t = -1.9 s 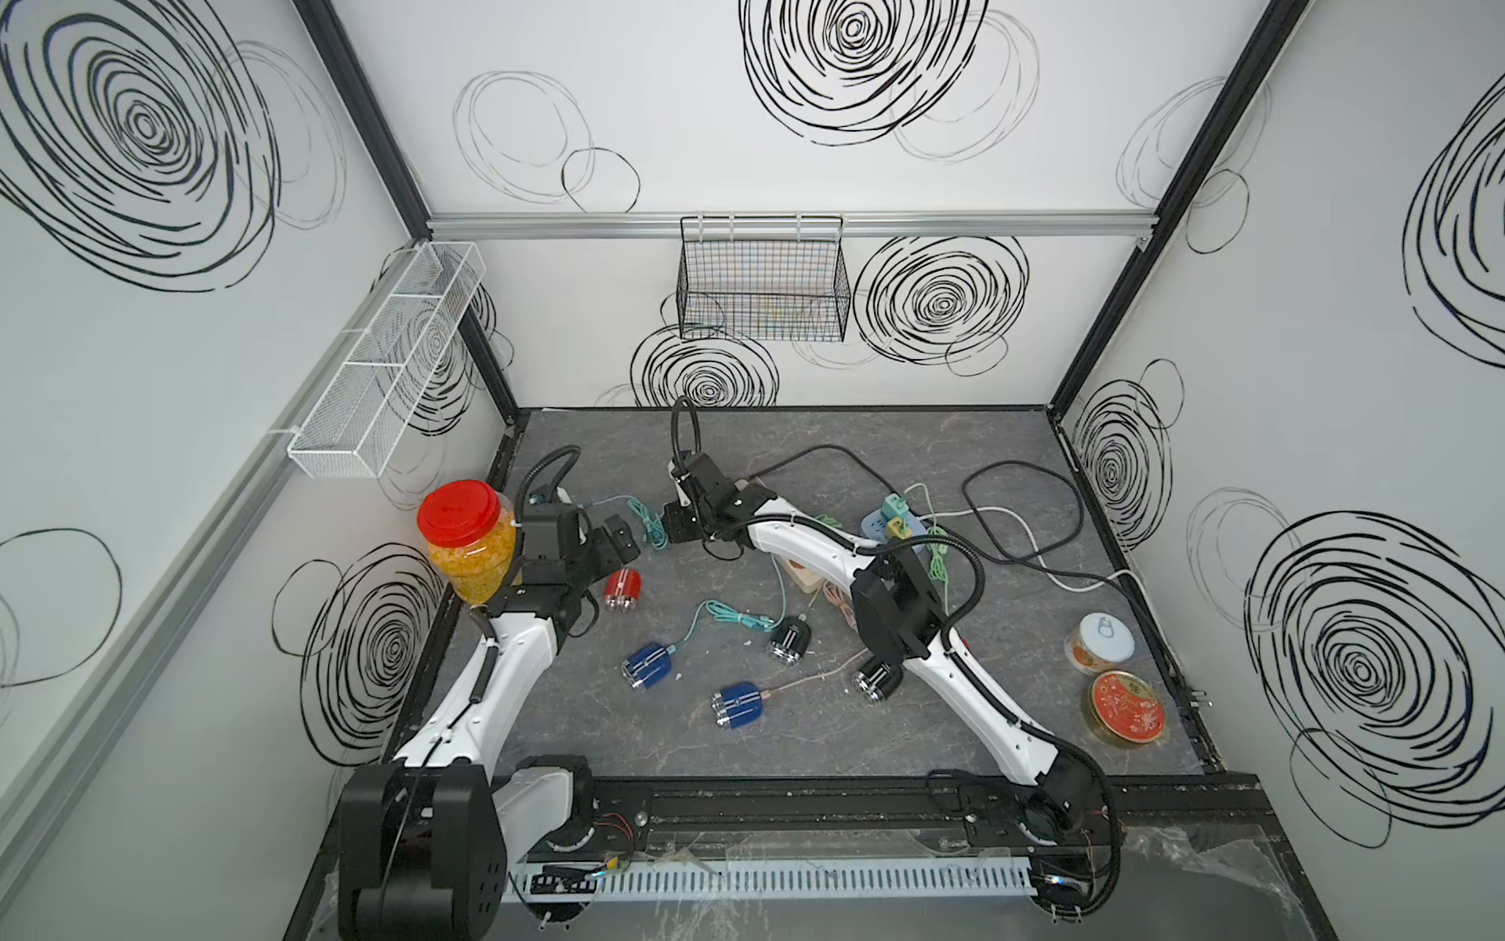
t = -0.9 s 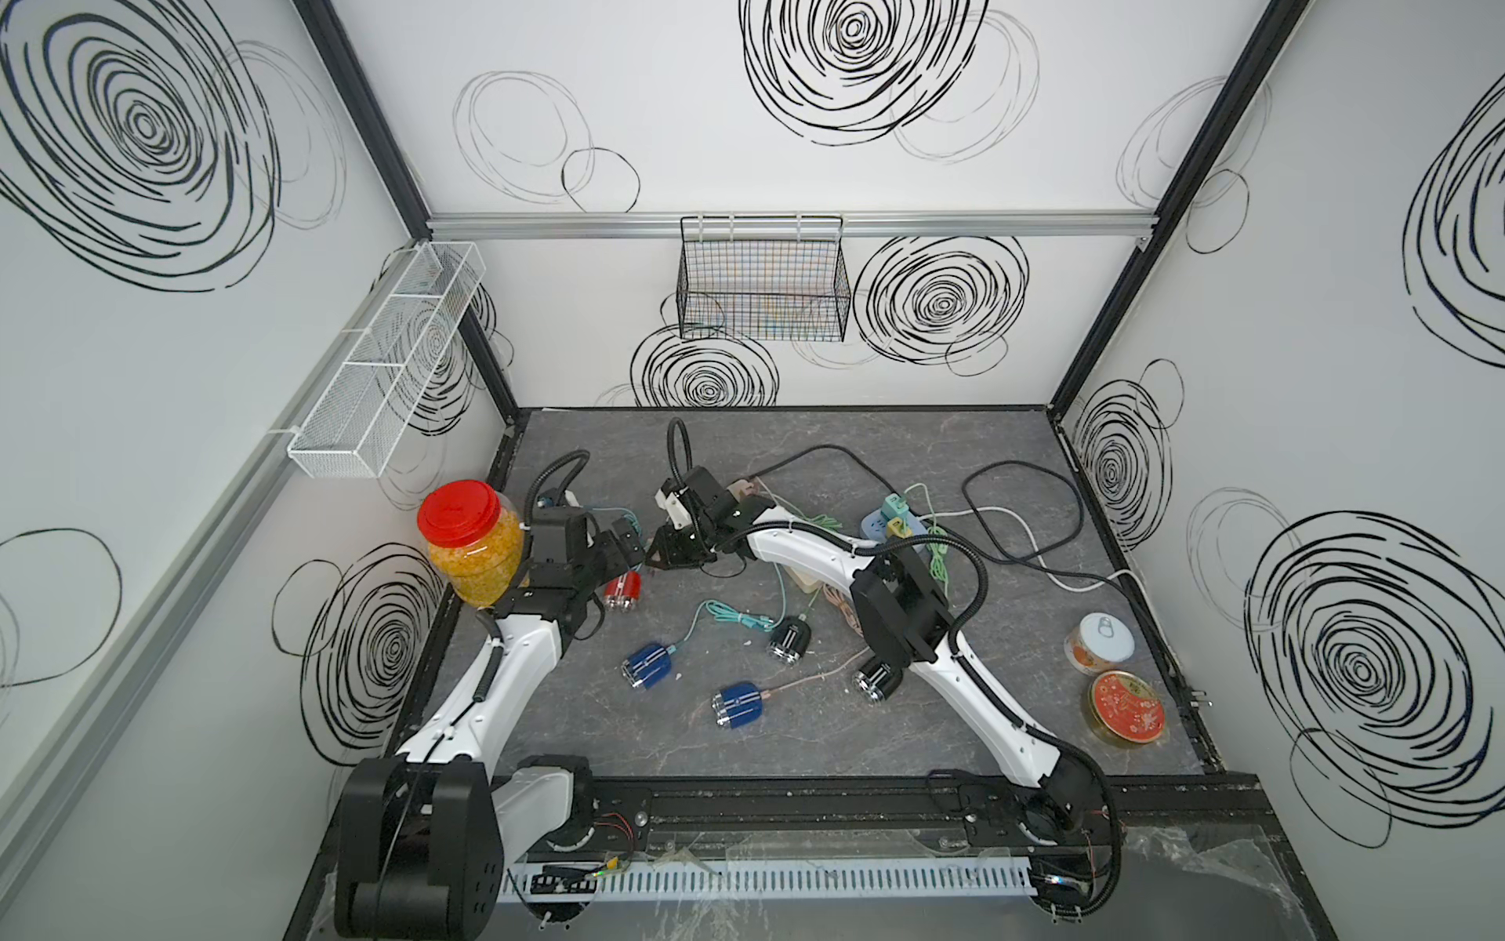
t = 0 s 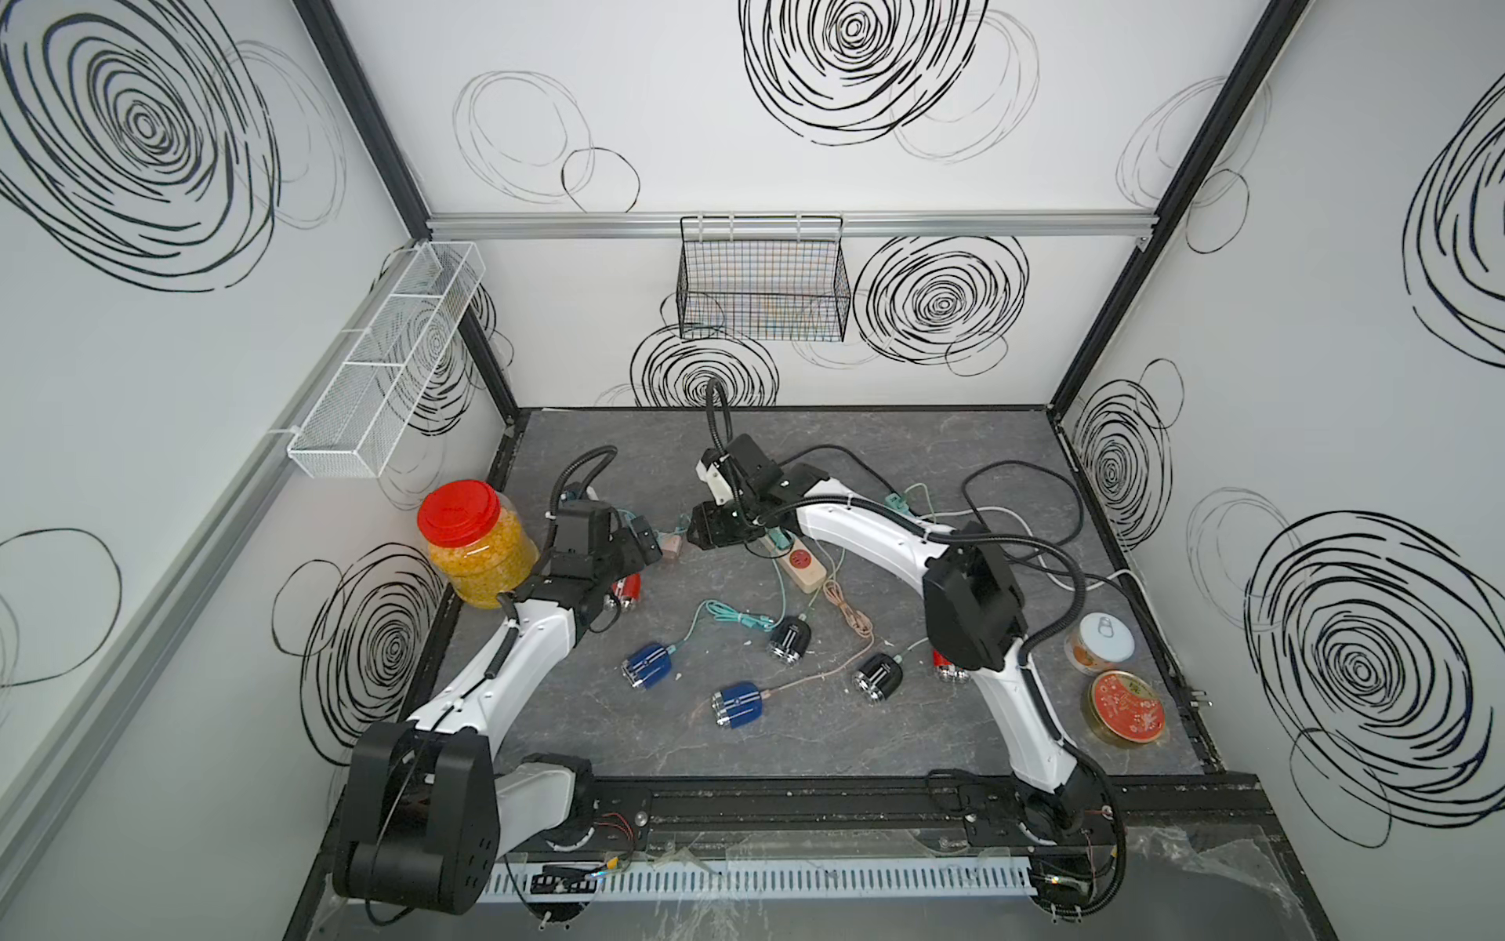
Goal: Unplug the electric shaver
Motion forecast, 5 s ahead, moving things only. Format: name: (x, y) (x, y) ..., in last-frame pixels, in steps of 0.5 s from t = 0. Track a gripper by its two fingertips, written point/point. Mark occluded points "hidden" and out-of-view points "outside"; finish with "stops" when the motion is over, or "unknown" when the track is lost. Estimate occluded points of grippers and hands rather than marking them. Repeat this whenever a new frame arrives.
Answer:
robot's left gripper: (597, 555)/(649, 531) (642, 524)/(687, 510) (630, 591)/(681, 576) (623, 649)/(671, 625) (607, 661)/(658, 634) (604, 653)/(657, 628) (619, 663)/(674, 646) (644, 653)/(702, 652) (643, 637)/(703, 640) (650, 634)/(707, 640) (660, 639)/(702, 643)
robot's right gripper: (687, 538)/(711, 534) (749, 530)/(771, 524) (731, 611)/(750, 606) (700, 646)/(716, 647) (672, 649)/(688, 651) (675, 635)/(689, 639) (684, 611)/(685, 611) (694, 588)/(697, 589) stops

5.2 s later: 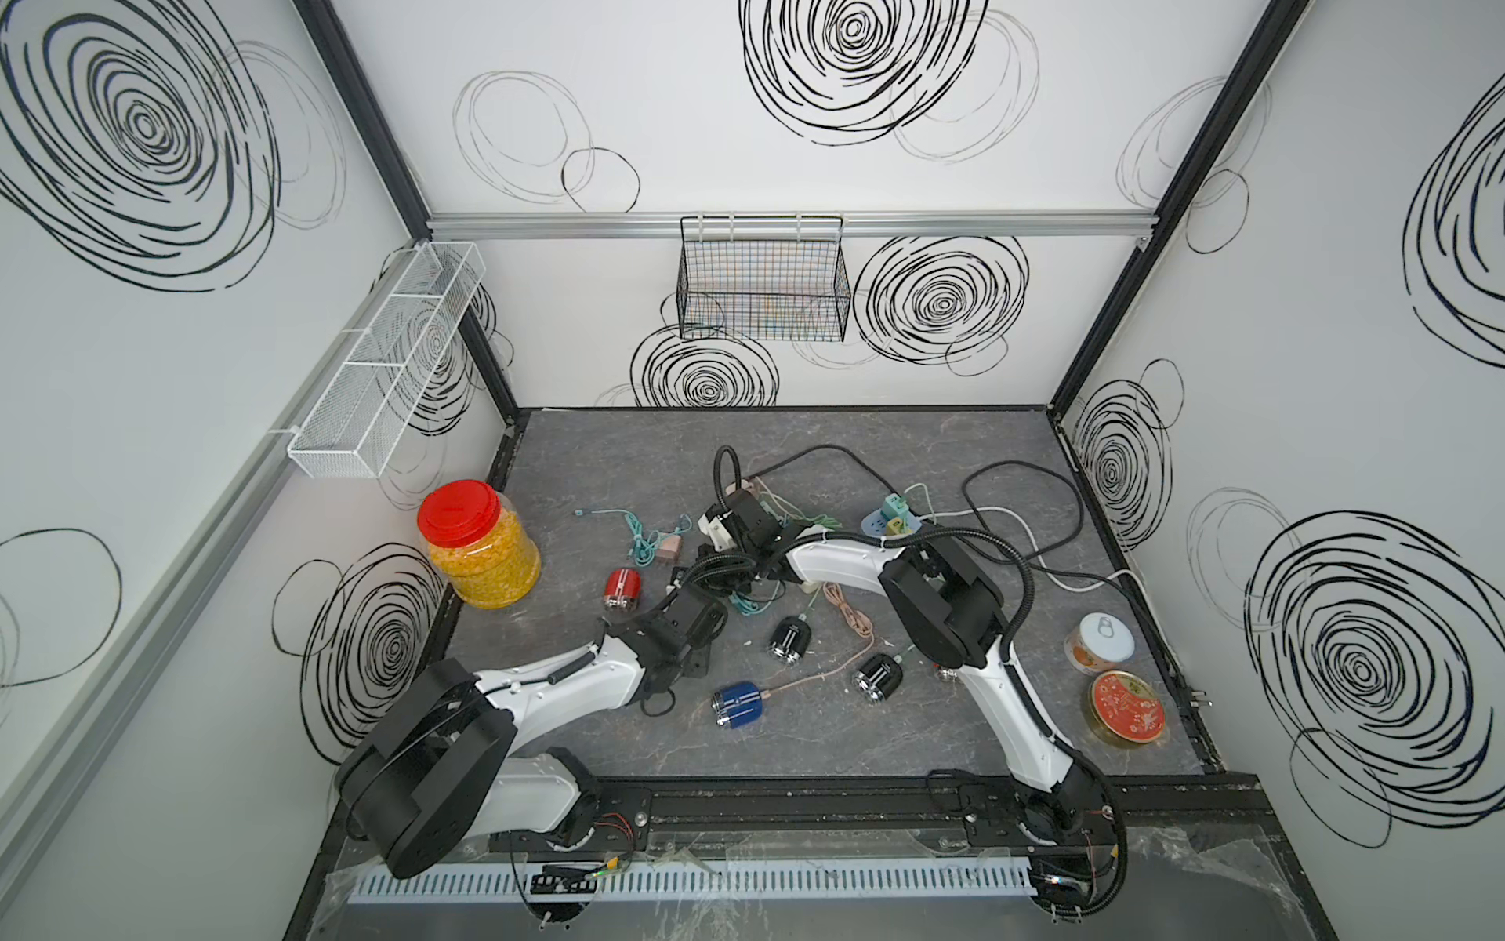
robot's left gripper: (663, 640)/(698, 643) (659, 642)/(695, 645) (665, 645)/(701, 649) (668, 647)/(703, 650) (668, 654)/(703, 656) (641, 649)/(677, 646) (634, 644)/(670, 640) (630, 644)/(670, 638) (626, 635)/(679, 626) (646, 568)/(704, 555) (685, 513)/(738, 501)
robot's right gripper: (684, 588)/(686, 588) (685, 588)/(687, 588) (682, 586)/(683, 587) (687, 583)/(688, 583) (699, 565)/(699, 565) (704, 568)/(705, 568) (690, 613)/(691, 613) (683, 614)/(699, 614) (696, 604)/(714, 604) (743, 560)/(770, 555) (794, 551)/(815, 547)

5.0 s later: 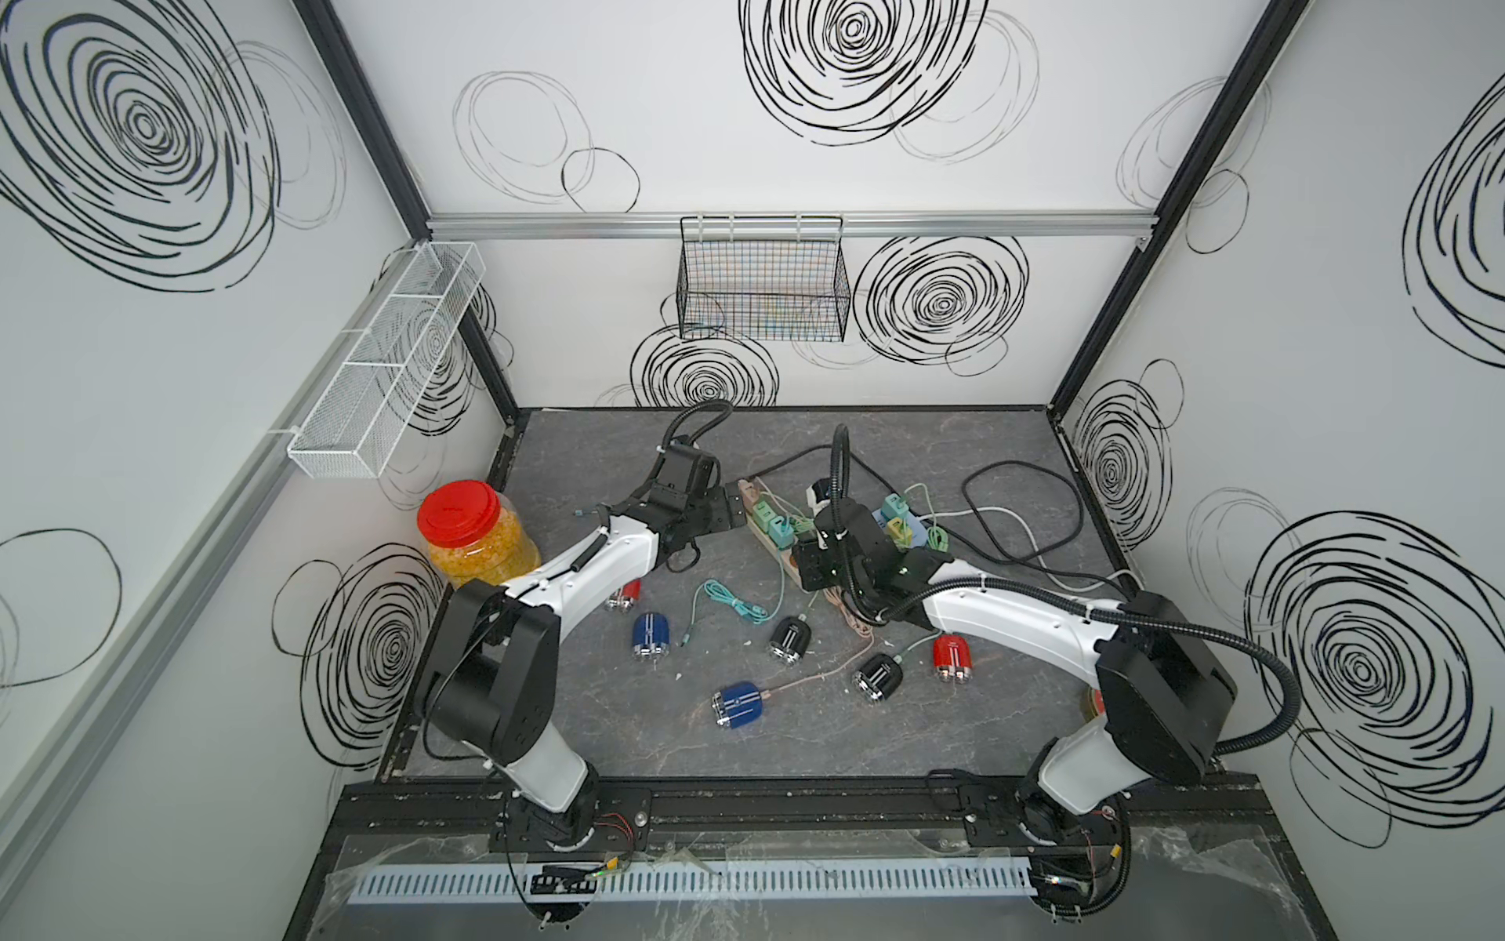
robot's left gripper: (685, 513)/(738, 501) (709, 513)/(762, 511) (714, 512)/(767, 513) (714, 514)/(767, 515) (713, 514)/(765, 515) (712, 517)/(764, 516) (711, 518)/(763, 516) (711, 518)/(763, 515) (712, 519)/(764, 515) (717, 529)/(770, 526) (684, 521)/(739, 515)
robot's right gripper: (794, 551)/(815, 547) (800, 561)/(819, 558) (785, 542)/(807, 538) (777, 538)/(798, 532) (771, 535)/(786, 529) (772, 535)/(785, 529) (771, 534)/(784, 529) (775, 531)/(788, 527) (775, 527)/(788, 522) (774, 527)/(788, 522) (760, 552)/(774, 547)

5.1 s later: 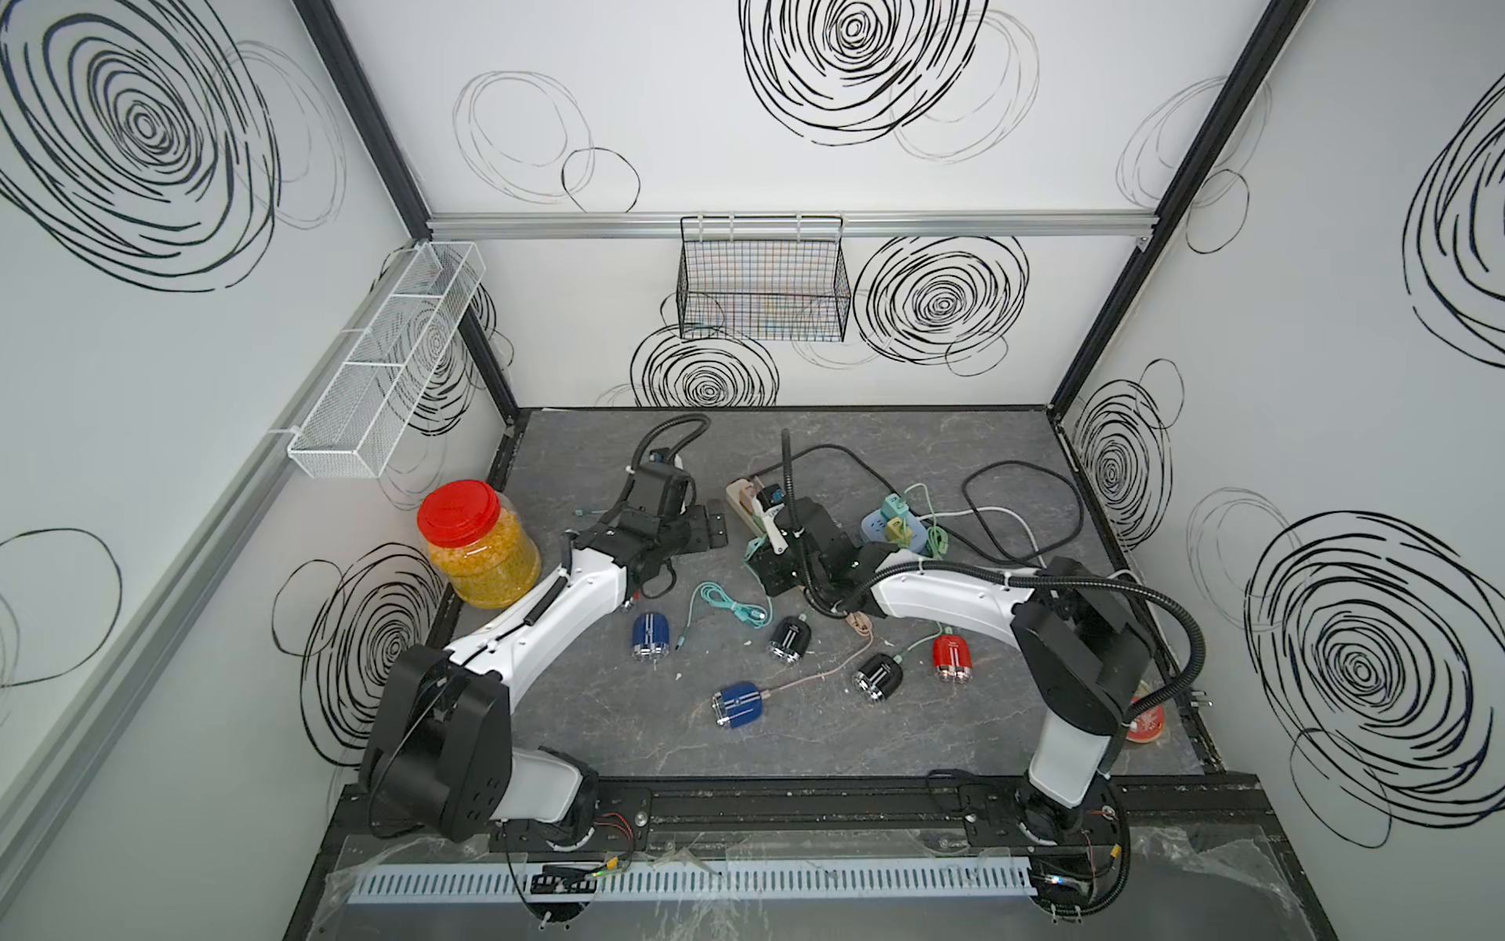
teal charger plug: (755, 550) (724, 567) (723, 566) (723, 573) (717, 579) (722, 576) (727, 572) (718, 566) (703, 565) (703, 567) hidden
robot's left gripper: (665, 524)/(721, 516) (632, 547)/(687, 535) (648, 551)/(704, 542) (649, 552)/(705, 543) (649, 551)/(705, 543) (650, 552)/(705, 544) (650, 552)/(705, 544) (647, 558)/(702, 550) (638, 556)/(693, 546) (638, 554)/(694, 544) (659, 525)/(714, 518)
robot's right gripper: (750, 560)/(763, 554) (707, 584)/(719, 578) (736, 559)/(748, 555) (704, 600)/(715, 595) (714, 583)/(725, 580) (719, 586)/(739, 582) (729, 581)/(753, 575) (719, 571)/(740, 565) (694, 579)/(714, 571) (722, 556)/(745, 549) (754, 541)/(778, 531)

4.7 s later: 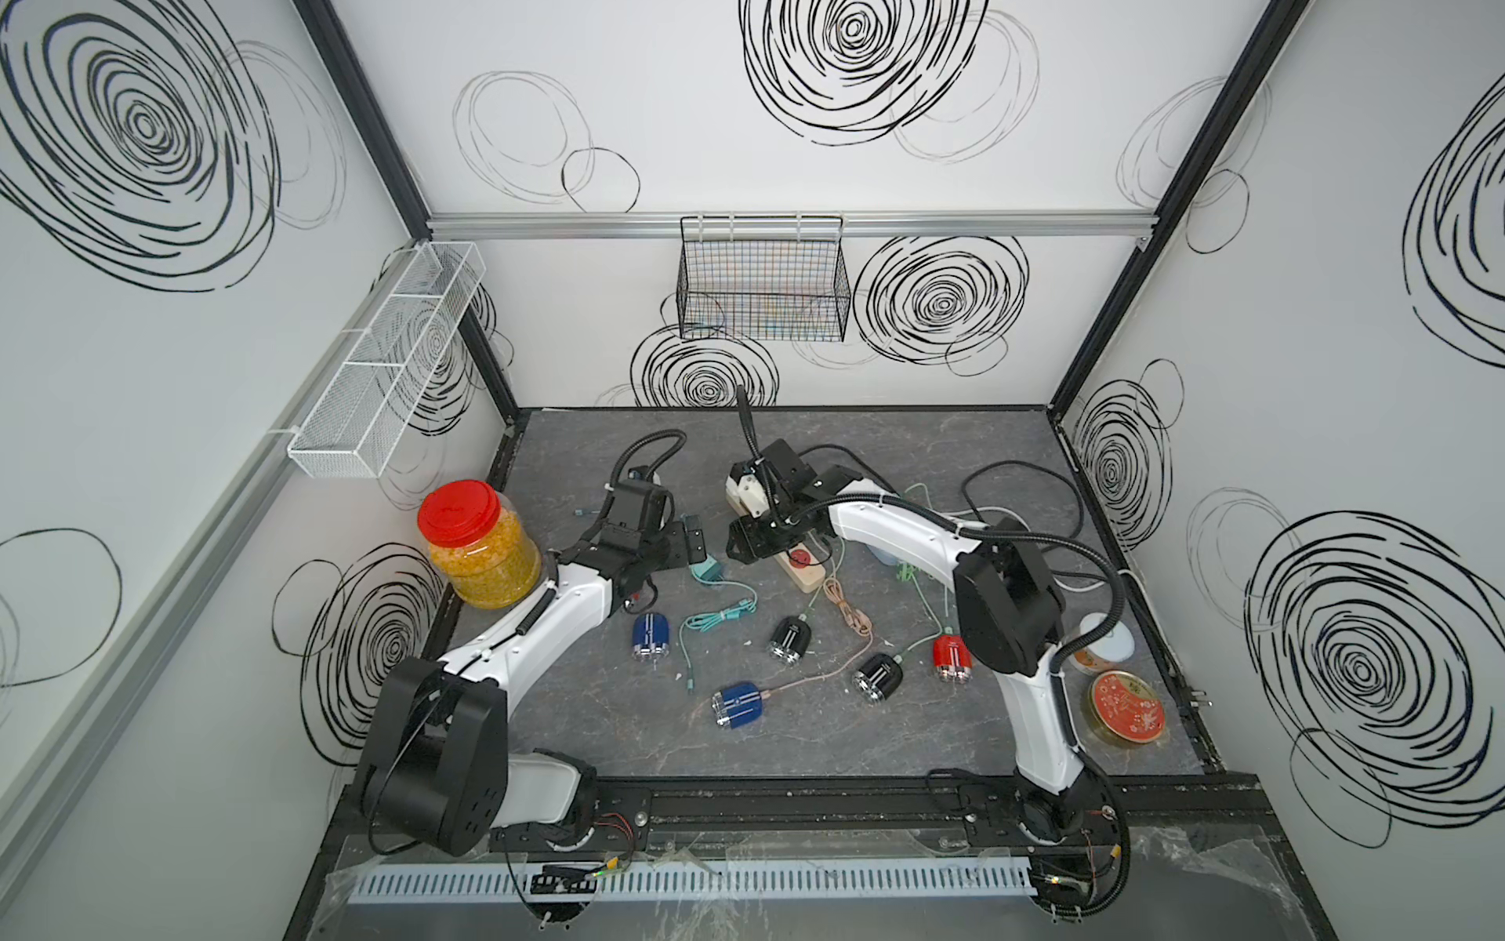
robot's left gripper: (643, 542)/(699, 533) (682, 532)/(737, 532) (699, 562)/(753, 570) (677, 599)/(733, 603) (677, 626)/(731, 627) (702, 636)/(755, 643) (765, 613)/(820, 634) (768, 630)/(817, 658) (768, 638)/(809, 663) (764, 635)/(796, 652) (736, 633)/(768, 644)
robot's right gripper: (728, 553)/(752, 545) (776, 545)/(800, 536) (833, 567)/(858, 562) (861, 591)/(886, 589) (859, 614)/(883, 612) (834, 623)/(857, 622) (821, 603)/(840, 606) (833, 608)/(851, 612) (840, 615)/(853, 619) (839, 616)/(849, 619) (788, 604)/(806, 610)

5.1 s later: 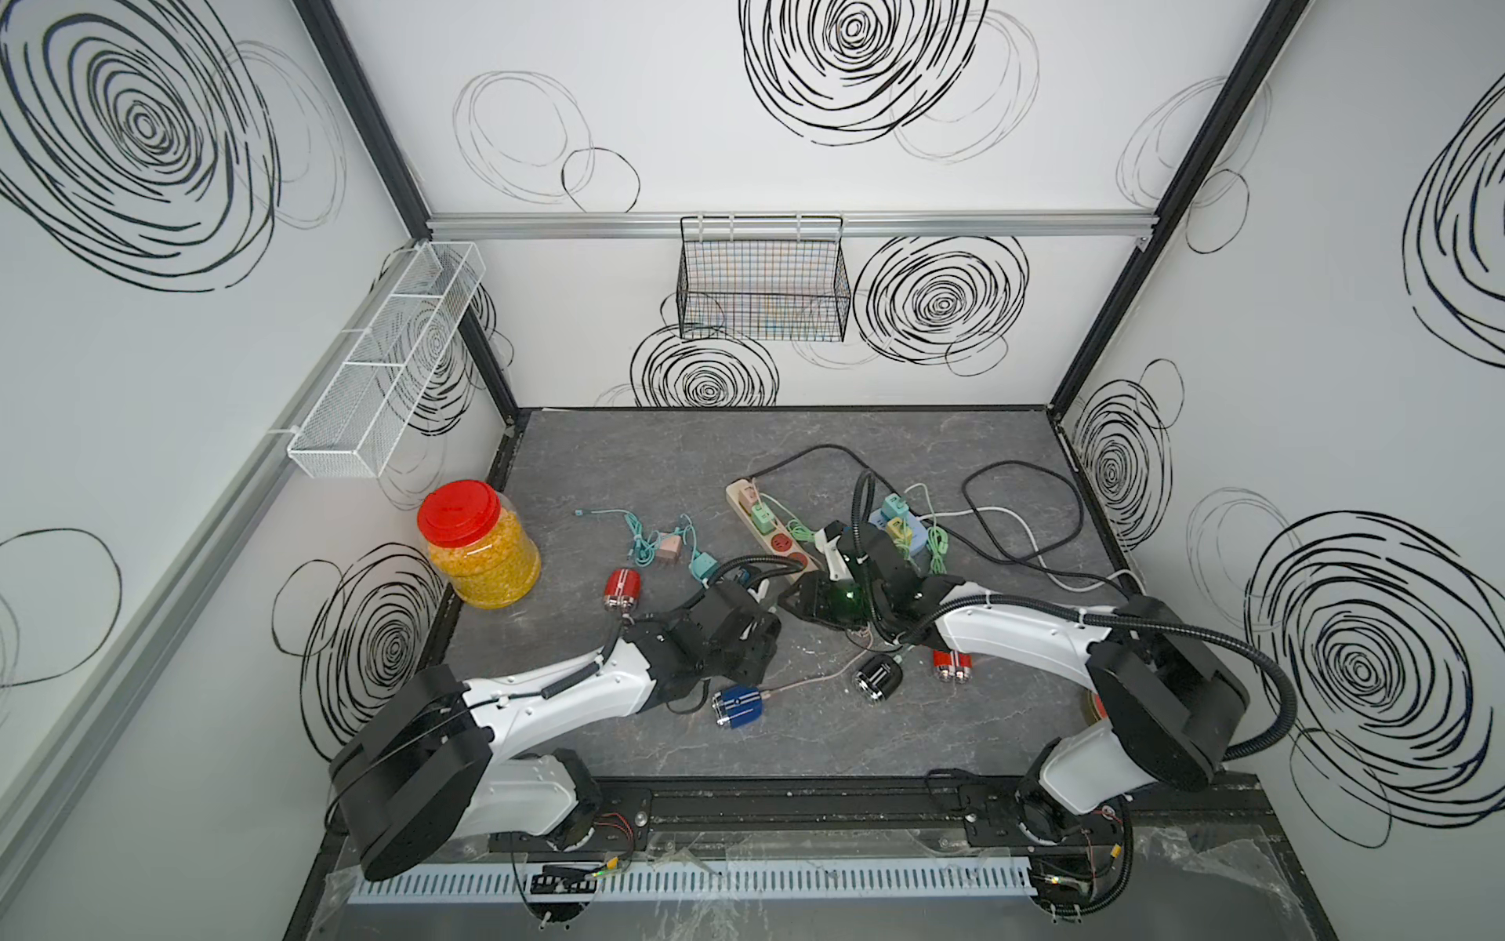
robot's right gripper: (778, 603)/(795, 609) (759, 610)/(774, 617) (768, 615)/(780, 623) (767, 614)/(771, 620) (768, 610)/(769, 612) (774, 598)/(775, 599) (776, 593)/(778, 594) (780, 594)/(782, 595) (775, 591)/(776, 592) (786, 589)/(788, 590) (800, 579)/(801, 580)

